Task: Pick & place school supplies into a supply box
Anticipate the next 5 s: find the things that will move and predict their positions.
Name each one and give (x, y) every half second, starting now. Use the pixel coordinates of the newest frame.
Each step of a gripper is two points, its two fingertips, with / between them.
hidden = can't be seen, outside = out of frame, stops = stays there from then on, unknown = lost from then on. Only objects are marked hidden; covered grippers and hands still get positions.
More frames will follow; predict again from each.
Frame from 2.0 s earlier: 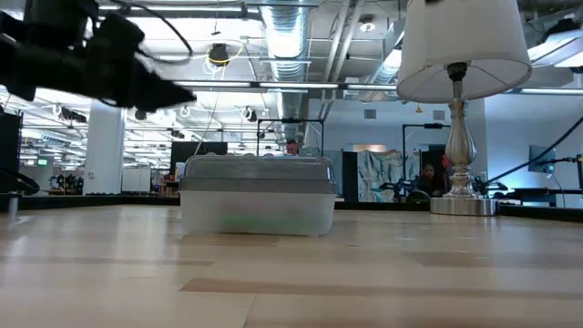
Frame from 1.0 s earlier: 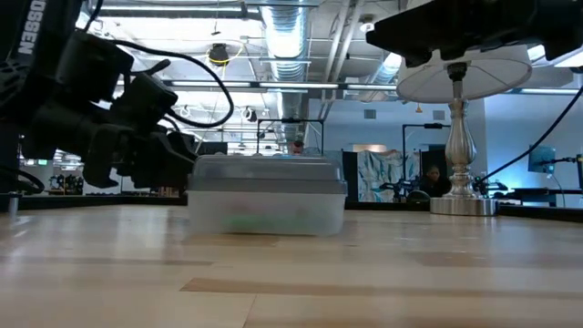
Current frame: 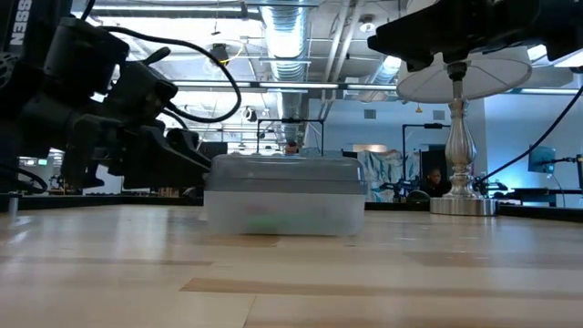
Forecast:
robot's left gripper: (229, 175)/(220, 178) (214, 156)/(210, 158) (240, 167)/(236, 168) (239, 174)/(235, 175) (244, 175)/(240, 177) (222, 98)/(219, 94) (186, 62)/(185, 61) (159, 76)/(155, 74) (159, 76)/(155, 73) (159, 84)/(153, 82) (158, 84)/(152, 82)
robot's right gripper: (376, 33)/(368, 41) (375, 38)/(368, 46) (376, 38)/(369, 45) (378, 36)/(371, 44) (378, 36)/(370, 43) (390, 12)/(382, 20) (406, 45)/(399, 50) (407, 42)/(401, 47) (428, 64)/(422, 69) (453, 58)/(446, 63) (469, 72)/(459, 76)

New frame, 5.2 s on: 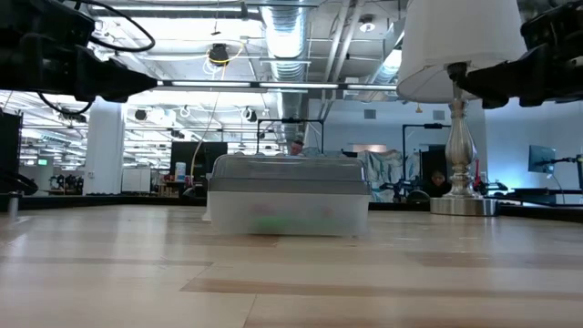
robot's right gripper: (467, 77)/(457, 82) (465, 92)/(455, 96) stops

